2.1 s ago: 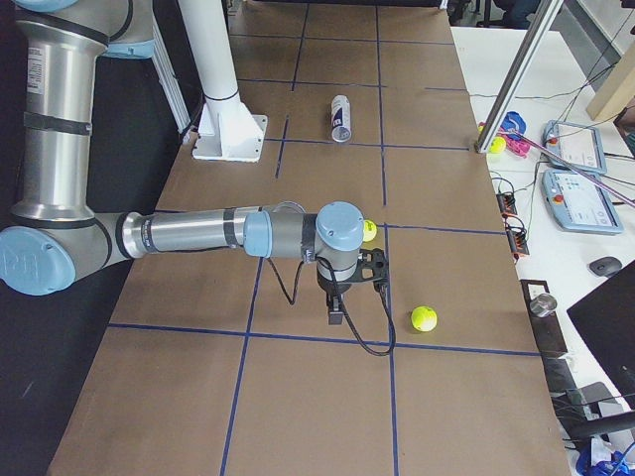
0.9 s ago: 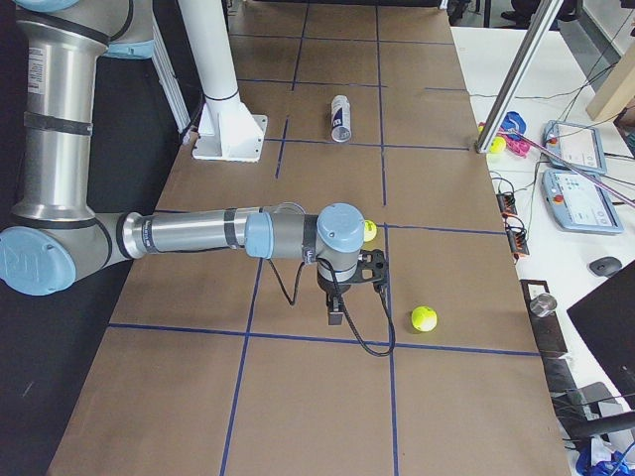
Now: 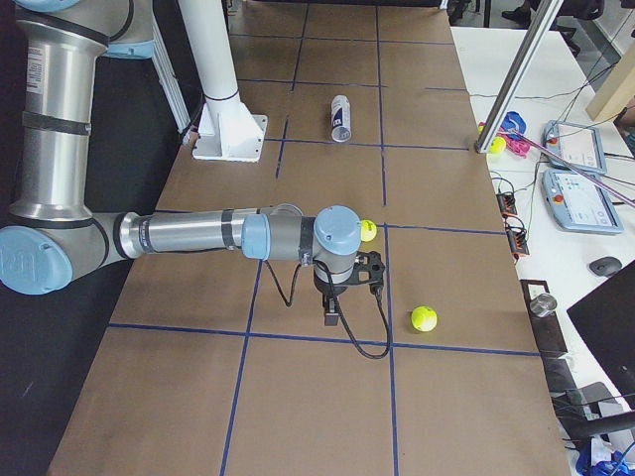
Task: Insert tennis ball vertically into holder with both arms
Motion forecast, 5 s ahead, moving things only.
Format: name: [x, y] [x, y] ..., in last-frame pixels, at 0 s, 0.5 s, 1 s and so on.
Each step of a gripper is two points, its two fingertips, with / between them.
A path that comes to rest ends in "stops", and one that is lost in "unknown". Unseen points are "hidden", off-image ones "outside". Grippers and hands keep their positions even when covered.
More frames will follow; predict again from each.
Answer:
robot's left gripper: outside outside outside [359, 7]/[350, 12] [364, 37]/[349, 40] [361, 63]/[343, 67] [355, 83]/[334, 86] [354, 101]/[333, 104] [357, 112]/[335, 115] [352, 120]/[331, 122] [351, 124]/[330, 126]
robot's right gripper: [328, 284]/[330, 318] [327, 284]/[329, 318] [327, 281]/[330, 315] [329, 279]/[333, 312] [331, 276]/[337, 309] stops

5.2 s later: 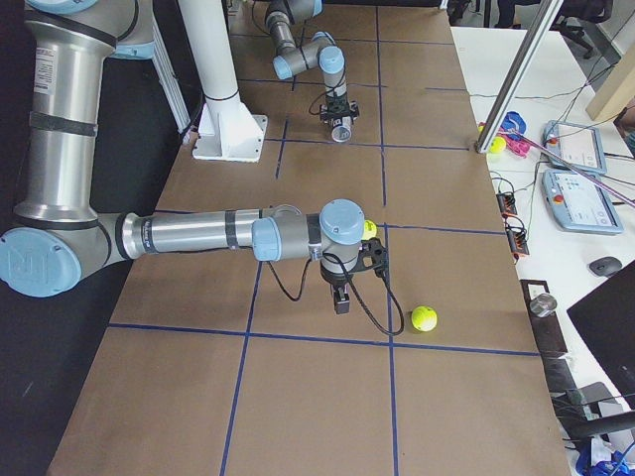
clear tennis ball can: [340, 118] [340, 118] [340, 119] [340, 120] [343, 116] [348, 109] [352, 104] [355, 101] [353, 105] [349, 111] [346, 116]
robot's left gripper: [351, 124]/[330, 127] [350, 127]/[329, 129] [349, 129]/[329, 131] [351, 131]/[332, 133] [352, 133]/[335, 135] [358, 124]/[341, 127] [365, 111]/[347, 118] [371, 94]/[353, 102] [369, 94]/[352, 101] [362, 100]/[346, 106] [359, 103]/[342, 109]
robot's right gripper: [332, 275]/[339, 307] [331, 276]/[338, 308] [331, 278]/[338, 310] [331, 278]/[338, 310] [331, 279]/[337, 311] [331, 279]/[337, 311] [333, 274]/[339, 306] [340, 263]/[350, 295] [357, 238]/[367, 266] [362, 225]/[372, 251] [362, 221]/[372, 245]

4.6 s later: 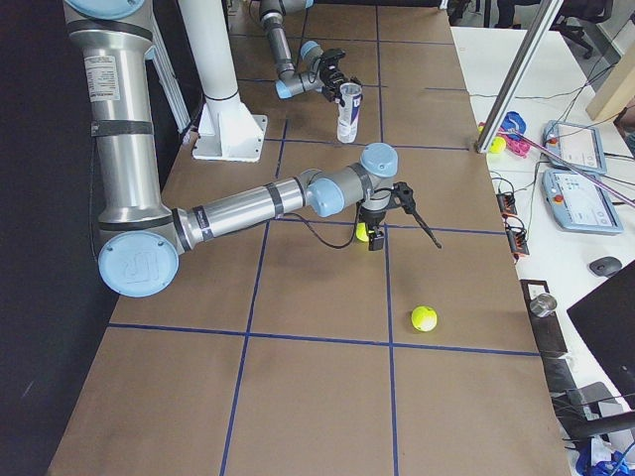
yellow tennis ball: [365, 231] [365, 231] [365, 231] [365, 231] [365, 229] [366, 220] [366, 211] [363, 185] [357, 139] [350, 93] hidden
robot's right gripper: [363, 223]/[372, 249] [362, 219]/[371, 244] [360, 213]/[369, 236] [361, 209]/[369, 229] [359, 215]/[367, 234] [360, 221]/[368, 238] [364, 223]/[370, 236] [364, 163]/[368, 178] [359, 95]/[358, 111] [350, 75]/[348, 91] [347, 78]/[344, 94]

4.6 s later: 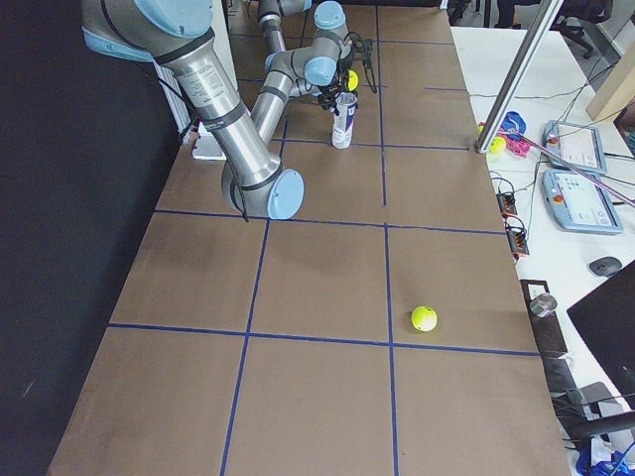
yellow tennis ball: [348, 80] hidden hidden hidden hidden [340, 137] stops
robot's right gripper: [349, 75]/[347, 92] [346, 78]/[344, 95] [345, 76]/[343, 98] [355, 94]/[353, 116] [378, 163]/[381, 185] [401, 255]/[411, 278] [417, 301]/[429, 325] [422, 302]/[435, 326] [414, 304]/[427, 328] [415, 308]/[428, 330] [420, 308]/[434, 328]

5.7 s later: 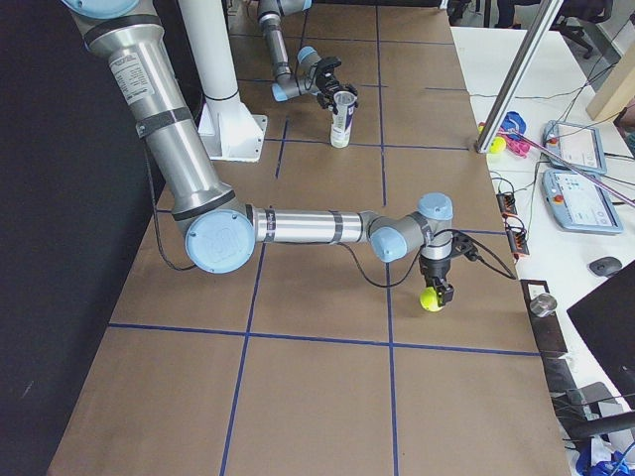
yellow tennis ball: [433, 298] [414, 208] [380, 142] [350, 90] [347, 88] [346, 92] [343, 117] [342, 122] [341, 122] hidden hidden
robot's left gripper: [356, 108]/[338, 114] [357, 108]/[338, 114] [356, 108]/[338, 114] [356, 108]/[338, 115] [355, 108]/[337, 115] [355, 109]/[336, 115] [355, 109]/[336, 115] [355, 107]/[336, 114] [354, 97]/[334, 103] [358, 82]/[337, 88] [377, 58]/[360, 63]
robot's right gripper: [430, 290]/[440, 305] [415, 198]/[419, 213] [374, 114]/[372, 130] [354, 83]/[350, 99] [348, 80]/[345, 96] [350, 80]/[346, 97] [351, 79]/[347, 99] [352, 77]/[346, 99] [373, 71]/[367, 95] [398, 83]/[390, 109] [404, 108]/[398, 134]

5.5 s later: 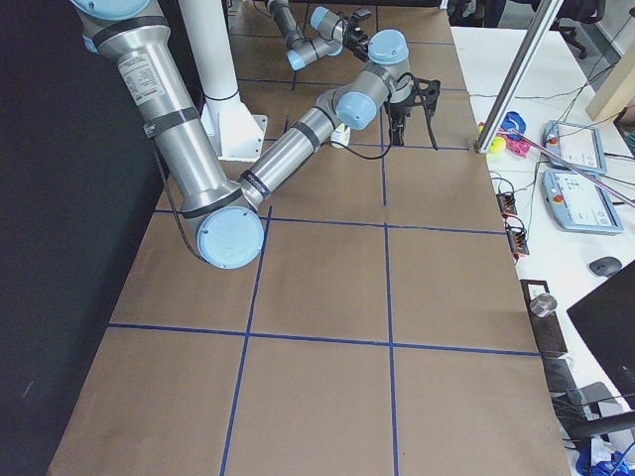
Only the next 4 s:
robot's left gripper: [393, 57]/[382, 64] [400, 58]/[393, 67] [401, 34]/[398, 42] [389, 15]/[384, 24] outside/[365, 2] outside outside stops
robot's right gripper: [406, 118]/[401, 144] [406, 139]/[403, 166] [400, 187]/[400, 214] [392, 243]/[394, 273] [381, 281]/[381, 314] [371, 300]/[368, 333] [363, 306]/[363, 340] [358, 299]/[359, 333] [349, 300]/[350, 333]

